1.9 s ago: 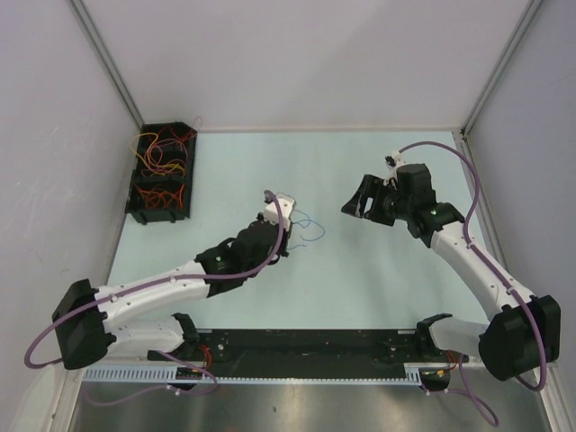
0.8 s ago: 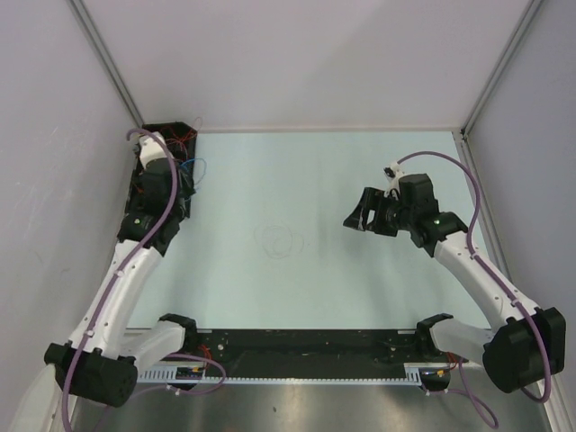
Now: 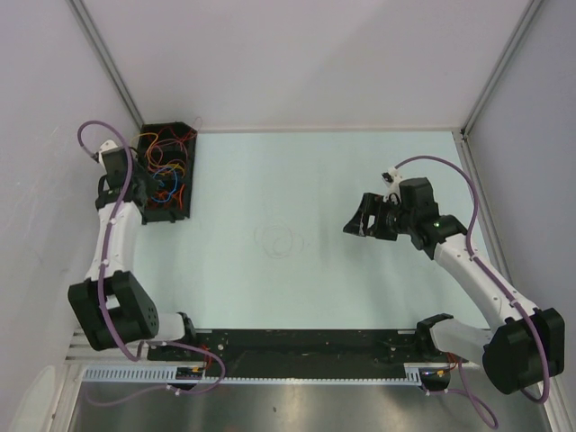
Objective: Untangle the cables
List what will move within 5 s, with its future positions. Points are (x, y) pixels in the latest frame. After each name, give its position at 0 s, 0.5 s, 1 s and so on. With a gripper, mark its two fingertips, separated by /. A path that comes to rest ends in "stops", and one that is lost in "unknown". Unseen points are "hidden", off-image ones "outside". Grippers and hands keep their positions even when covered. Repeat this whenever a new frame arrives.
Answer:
white cable: (278, 241) (278, 241) (278, 241) (278, 241) (278, 241) (278, 241) (278, 241) (278, 241) (278, 240) (280, 224) (281, 209)
robot's left gripper: (151, 186)/(151, 186) (150, 184)/(150, 184) (152, 190)/(152, 190) (157, 203)/(157, 203) (135, 192)/(151, 185) (162, 169)/(189, 160) (243, 226)/(264, 226) (270, 243)/(288, 247) (273, 244)/(286, 247) (280, 244)/(280, 244) (278, 218)/(278, 218)
robot's right gripper: (345, 229)/(365, 231) (343, 233)/(361, 235) (343, 233)/(361, 236) (344, 232)/(362, 235) (344, 232)/(362, 235) (342, 230)/(360, 235) (320, 243)/(341, 246) (323, 236)/(344, 240) (319, 246)/(341, 248) stops

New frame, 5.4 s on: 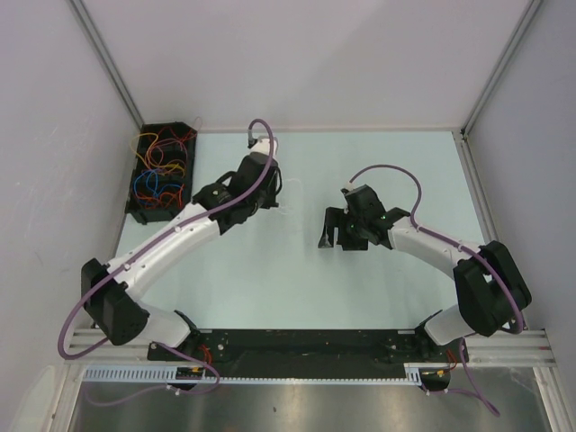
white cable: (282, 198) (268, 183) (246, 160) (206, 141) (181, 147) (175, 154) (168, 152) (160, 143) (148, 130) (133, 114) (149, 125)
robot's left gripper: (270, 192)/(270, 192) (257, 180)/(257, 180) (234, 152)/(234, 152) (192, 114)/(192, 114) (150, 106)/(150, 106) (127, 110)/(127, 110) (112, 104)/(112, 104) (111, 86)/(111, 86) (63, 31)/(63, 31) (49, 40)/(49, 40) (116, 86)/(116, 86)
robot's right gripper: (320, 245)/(342, 247) (322, 250)/(343, 252) (321, 256)/(342, 257) (318, 257)/(338, 259) (314, 259)/(333, 260) (310, 261)/(329, 263) (307, 260)/(325, 263) (299, 259)/(316, 262) (292, 262)/(310, 264) (288, 267)/(306, 268) (287, 267)/(305, 268)

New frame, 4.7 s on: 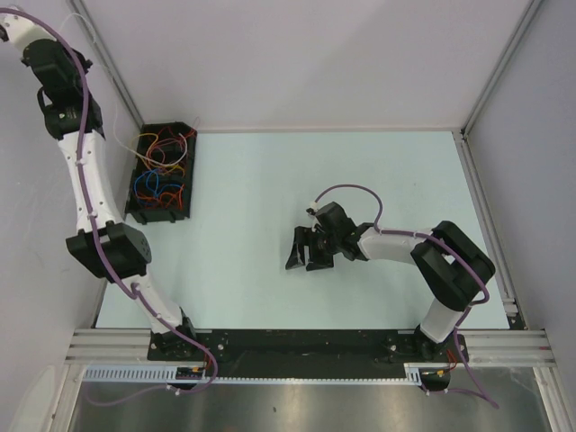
white cable: (128, 108) (159, 133) (166, 150) (167, 151) (167, 153) (166, 155) stops
robot's left gripper: (66, 48)/(66, 48) (126, 91)/(126, 91) (149, 145)/(149, 145) (149, 152)/(149, 152) (155, 157)/(155, 157) (156, 153)/(156, 153) (145, 164)/(148, 163) (134, 161)/(149, 151) (159, 161)/(178, 147) (200, 206)/(224, 198) (205, 233)/(230, 227)
robot's right gripper: (287, 267)/(306, 268) (287, 267)/(305, 268) (283, 266)/(301, 268) (283, 266)/(301, 268) (284, 268)/(302, 269) (287, 265)/(305, 266) (291, 260)/(308, 263) (295, 262)/(313, 264) (296, 256)/(316, 257) (305, 236)/(329, 237) (347, 189)/(379, 189)

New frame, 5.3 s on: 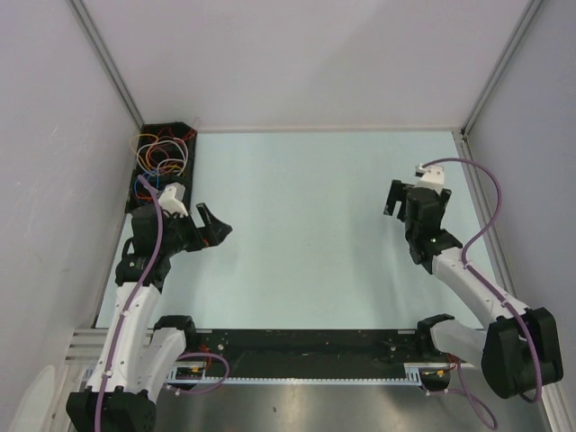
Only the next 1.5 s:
robot's right gripper: (395, 197)/(427, 203) (400, 217)/(429, 222) (399, 212)/(428, 215) (399, 209)/(428, 212)

